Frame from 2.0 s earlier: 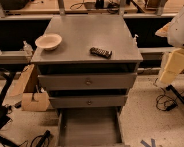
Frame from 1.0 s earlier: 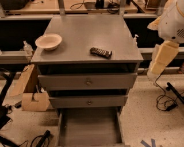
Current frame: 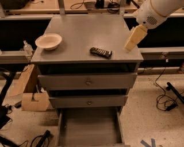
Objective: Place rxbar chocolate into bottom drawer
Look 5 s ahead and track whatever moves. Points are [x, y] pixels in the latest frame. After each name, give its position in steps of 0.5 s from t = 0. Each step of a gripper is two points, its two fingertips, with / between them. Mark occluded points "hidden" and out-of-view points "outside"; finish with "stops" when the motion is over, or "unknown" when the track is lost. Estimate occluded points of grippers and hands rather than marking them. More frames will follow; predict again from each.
dark chocolate rxbar: [101, 53] [101, 53] [101, 53] [101, 53] [101, 53] [101, 53] [101, 53] [101, 52] [102, 50] [102, 49] [99, 44]
robot gripper with yellow fingers: [126, 51]/[133, 14] [118, 53]/[125, 19] [110, 55]/[116, 24] [103, 57]/[109, 30] [98, 60]/[104, 37] [99, 60]/[105, 40] [99, 58]/[105, 43] [100, 56]/[105, 45] [101, 53]/[104, 48] [101, 52]/[104, 46] [99, 48]/[101, 42]

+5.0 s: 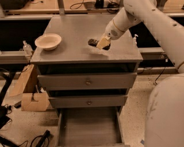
dark chocolate rxbar: [99, 44] [103, 40] [111, 50] [119, 65] [122, 76] [115, 85] [111, 99] [111, 108] [110, 110] [109, 113] [106, 119]
robot gripper with yellow fingers: [99, 48]/[101, 42] [102, 44]/[105, 37] [110, 54]/[112, 46] [117, 69]/[120, 61] [120, 80]/[124, 71] [113, 89]/[116, 80] [109, 103]/[112, 94] [109, 112]/[111, 103] [108, 114]/[111, 105] [107, 116]/[109, 108] [104, 123]/[106, 115]

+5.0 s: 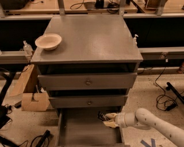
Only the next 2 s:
dark chocolate rxbar: [106, 119] [102, 122] [101, 123] [100, 127] [98, 138]
robot gripper with yellow fingers: [104, 123]/[106, 115] [101, 125]/[102, 118] [99, 126]/[101, 119] [98, 129]/[101, 119] [97, 135]/[102, 117]

